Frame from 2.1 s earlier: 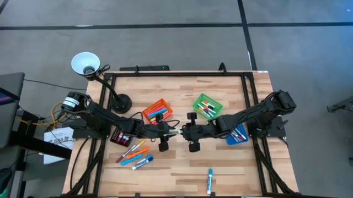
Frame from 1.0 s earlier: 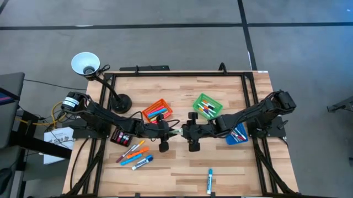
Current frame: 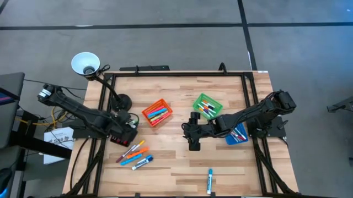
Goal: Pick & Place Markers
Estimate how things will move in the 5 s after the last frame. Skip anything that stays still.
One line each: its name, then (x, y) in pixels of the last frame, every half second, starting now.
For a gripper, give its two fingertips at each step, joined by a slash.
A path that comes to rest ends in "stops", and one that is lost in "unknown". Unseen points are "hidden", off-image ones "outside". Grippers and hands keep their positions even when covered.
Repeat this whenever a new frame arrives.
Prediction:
light green marker: (131, 124) (130, 128) (129, 129) hidden hidden (129, 131) stops
dark blue capped marker: (143, 163) (143, 163) (143, 163) (143, 163) (143, 163) (143, 163) (143, 162) (145, 160) (153, 150) (160, 142) (160, 142)
robot's left gripper: (129, 126)/(131, 127) (125, 129)/(127, 130) (124, 129)/(127, 130) (129, 129)/(132, 131) (154, 149)/(155, 152) (147, 162)/(148, 165) (144, 162)/(145, 166) (150, 159)/(150, 160) (162, 142)/(163, 144) stops
robot's right gripper: (183, 136)/(184, 127) (183, 136)/(183, 127) (182, 136)/(183, 127) (182, 137)/(182, 127) (180, 135)/(180, 125) (181, 139)/(181, 130) (181, 139)/(181, 130) (181, 139)/(181, 130) (173, 143)/(173, 133) (165, 145)/(165, 135) (166, 143)/(166, 139)

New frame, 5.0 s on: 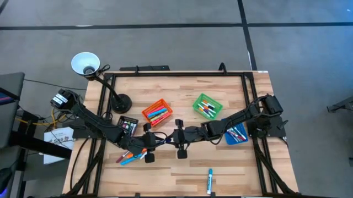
dark blue capped marker: (160, 142) (159, 141) (138, 131) (133, 130) hidden hidden hidden hidden hidden hidden hidden
light blue dry-erase marker: (210, 181) (210, 181) (210, 181) (210, 181) (210, 181) (210, 181) (210, 181) (210, 181) (207, 181) (194, 164) (178, 138)
robot's left gripper: (164, 140)/(164, 143) (164, 140)/(164, 143) (140, 130)/(141, 133) (125, 127)/(127, 129) (134, 128)/(137, 132) (152, 131)/(153, 136) (151, 131)/(152, 135) (150, 130)/(151, 134) (150, 130)/(151, 134) (150, 129)/(152, 133) (155, 126)/(156, 131)
robot's right gripper: (166, 143)/(166, 139) (168, 144)/(167, 137) (171, 145)/(171, 135) (172, 145)/(173, 136) (172, 145)/(173, 136) (180, 162)/(177, 152) (214, 183)/(205, 175) (213, 181)/(205, 174) (211, 178)/(204, 173) (195, 173)/(193, 172) (180, 135)/(180, 133)

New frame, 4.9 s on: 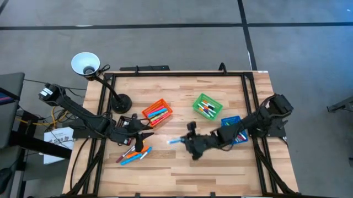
light blue dry-erase marker: (179, 140) (178, 128) (176, 124) (172, 125) (170, 126) (169, 126) (162, 124) (143, 125) (130, 128) (124, 130) (120, 129)
robot's left gripper: (153, 128)/(154, 133) (162, 117)/(163, 124) (170, 122)/(170, 129) (170, 122)/(170, 129) (170, 125)/(170, 128) (170, 126)/(170, 129) (164, 125)/(165, 128) (144, 124)/(145, 127) (128, 131)/(129, 133) (121, 126)/(122, 129) (117, 124)/(118, 126)
robot's right gripper: (181, 142)/(181, 140) (179, 122)/(179, 119) (178, 126)/(178, 124) (173, 128)/(173, 126) (172, 128)/(173, 125) (173, 131)/(174, 123) (176, 132)/(176, 123) stops

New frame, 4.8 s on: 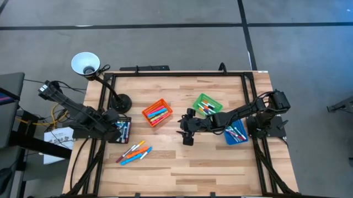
light green marker: (121, 133) hidden hidden hidden hidden hidden (132, 135) (132, 135) hidden (132, 135) (132, 135)
dark blue capped marker: (125, 133) hidden hidden hidden hidden hidden (136, 136) stops
light blue dry-erase marker: (120, 129) hidden hidden hidden hidden hidden (129, 133) (129, 133) hidden (129, 134) (129, 134)
blue highlighter: (131, 160) (131, 160) (131, 160) (131, 160) (131, 160) (131, 160) (131, 160) (138, 162) (150, 136) (157, 113) (158, 112)
black basket: (120, 130) (120, 130) (121, 130) (126, 132) (131, 133) stops
robot's left gripper: (116, 124)/(118, 126) (118, 124)/(121, 128) (124, 128)/(127, 133) (136, 131)/(138, 136) (138, 137)/(140, 141) (125, 157)/(127, 161) (125, 162)/(126, 167) (130, 165)/(131, 167) (150, 140)/(151, 142) (154, 115)/(155, 117) (154, 114)/(156, 117)
robot's right gripper: (177, 131)/(178, 122) (177, 131)/(178, 122) (177, 131)/(178, 122) (177, 131)/(178, 122) (176, 132)/(178, 123) (177, 132)/(178, 123) (175, 123)/(176, 114) (177, 126)/(179, 118) (177, 127)/(179, 119) (178, 127)/(179, 119) (180, 128)/(181, 119)

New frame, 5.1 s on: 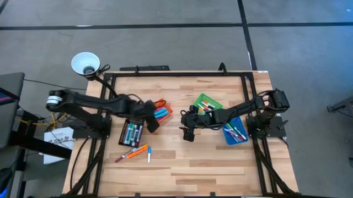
orange highlighter: (137, 152) (137, 152) (137, 152) (137, 151) (137, 151) (140, 149) (147, 143) (154, 124) (158, 112) stops
robot's left gripper: (155, 116)/(157, 119) (146, 151)/(148, 154) (135, 158)/(137, 161) (135, 150)/(137, 153) (135, 148)/(136, 151) (136, 149)/(137, 153) (142, 148)/(143, 150) (156, 120)/(157, 123) (157, 109)/(159, 112) (163, 110)/(164, 113) (163, 109)/(165, 113)

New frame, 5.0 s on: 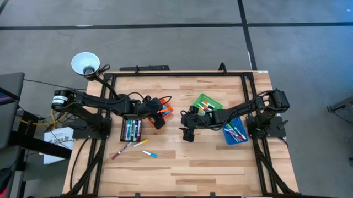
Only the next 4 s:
maroon capped marker: (121, 151) (121, 151) (121, 151) (121, 151) (121, 151) (121, 151) (121, 151) (126, 152) (147, 146)
robot's left gripper: (163, 109)/(165, 113) (164, 109)/(165, 112) (164, 109)/(166, 112) (165, 109)/(167, 112) (161, 137)/(161, 140) (129, 157)/(131, 160) (118, 150)/(120, 153) (124, 156)/(125, 157) (147, 153)/(147, 155)
robot's right gripper: (179, 128)/(181, 120) (179, 128)/(181, 120) (179, 128)/(181, 120) (179, 128)/(181, 120) (179, 128)/(181, 120) (174, 127)/(176, 119) (173, 126)/(175, 118) (171, 126)/(173, 117) (182, 136)/(181, 125)

